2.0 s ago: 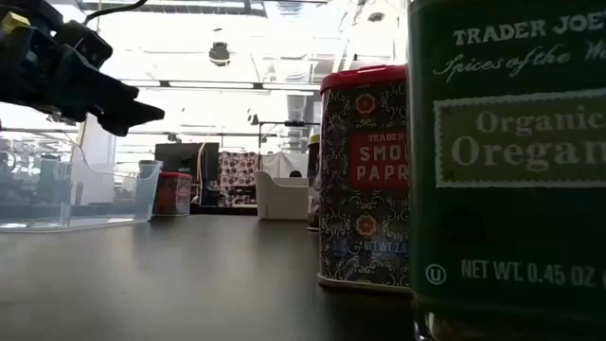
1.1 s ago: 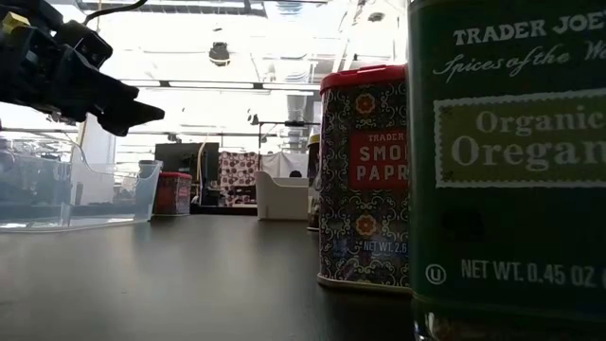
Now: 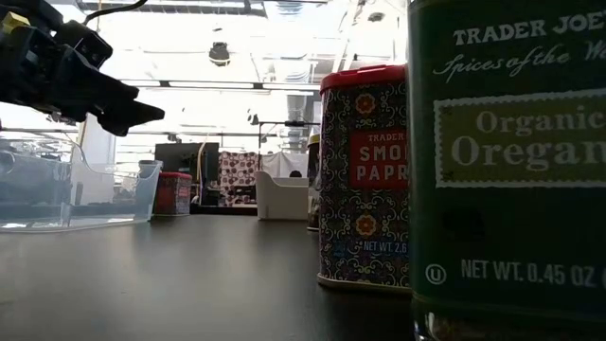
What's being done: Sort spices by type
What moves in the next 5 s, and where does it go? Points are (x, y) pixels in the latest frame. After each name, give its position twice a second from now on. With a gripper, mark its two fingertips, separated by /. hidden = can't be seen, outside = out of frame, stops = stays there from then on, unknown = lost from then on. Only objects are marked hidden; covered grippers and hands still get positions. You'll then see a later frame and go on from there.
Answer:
robot's right gripper: (491, 115)/(468, 126) (491, 115)/(468, 126) (491, 115)/(468, 126) (491, 115)/(468, 126) (491, 115)/(468, 126) (488, 102)/(466, 116) (487, 94)/(466, 111) (474, 62)/(464, 80) (462, 28)/(467, 53) (453, 49)/(464, 72) (477, 61)/(501, 96)

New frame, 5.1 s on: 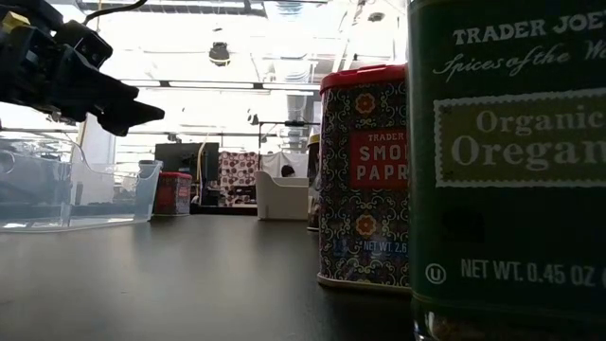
robot's right gripper: (484, 57)/(510, 95) outside outside outside outside outside outside outside (424, 39)/(451, 64) (421, 86)/(441, 98) (450, 141)/(470, 145)

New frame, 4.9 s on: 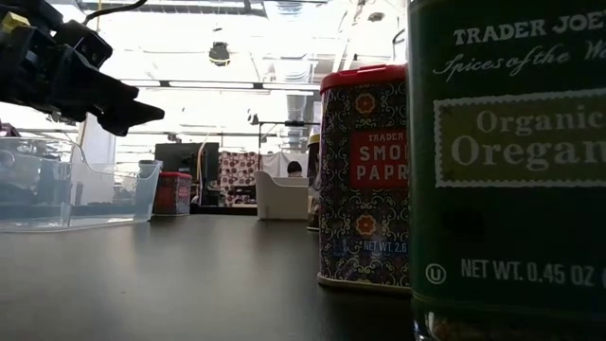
robot's right gripper: (444, 129)/(464, 135) (450, 171)/(471, 175) (446, 185)/(467, 189) (446, 186)/(469, 189) (445, 185)/(468, 189) (442, 185)/(465, 189) stops

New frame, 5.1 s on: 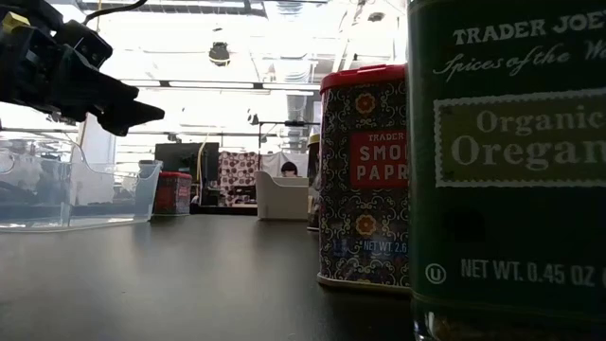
robot's right gripper: (440, 185)/(463, 188) (440, 185)/(463, 188) (440, 185)/(462, 188) (442, 185)/(465, 189) (440, 184)/(466, 189) (438, 183)/(469, 189) (437, 142)/(467, 151) (447, 85)/(474, 107) (459, 93)/(490, 124) (404, 36)/(421, 87) (371, 53)/(383, 97)

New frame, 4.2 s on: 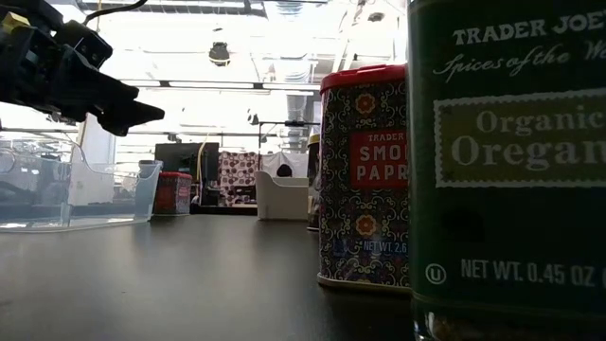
robot's right gripper: (435, 72)/(461, 111) (388, 44)/(405, 96) (372, 43)/(381, 86) (498, 64)/(471, 95) (527, 50)/(493, 81) (528, 54)/(489, 88) (549, 70)/(509, 96) (573, 88)/(523, 104) (556, 101)/(503, 113) (551, 125)/(498, 132) (548, 124)/(496, 131)

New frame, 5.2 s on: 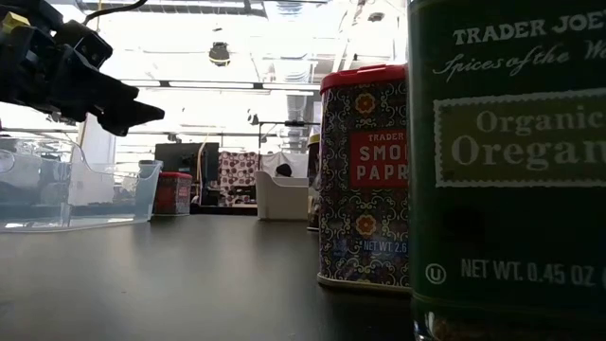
robot's left gripper: (156, 129)/(132, 114) (156, 129)/(132, 114) (156, 129)/(132, 114) (154, 134)/(135, 108) (155, 132)/(139, 102) (164, 94)/(163, 72) (180, 86)/(191, 68) (198, 96)/(218, 84) (205, 120)/(230, 109) (194, 139)/(222, 133) (185, 146)/(210, 148)
robot's right gripper: (548, 124)/(496, 131) (529, 119)/(512, 135) (505, 117)/(533, 138) (500, 117)/(538, 138) (500, 117)/(538, 138) (500, 117)/(538, 138) (500, 117)/(538, 138) (473, 122)/(492, 131) (456, 116)/(465, 128) (441, 130)/(447, 148) (429, 110)/(439, 134)

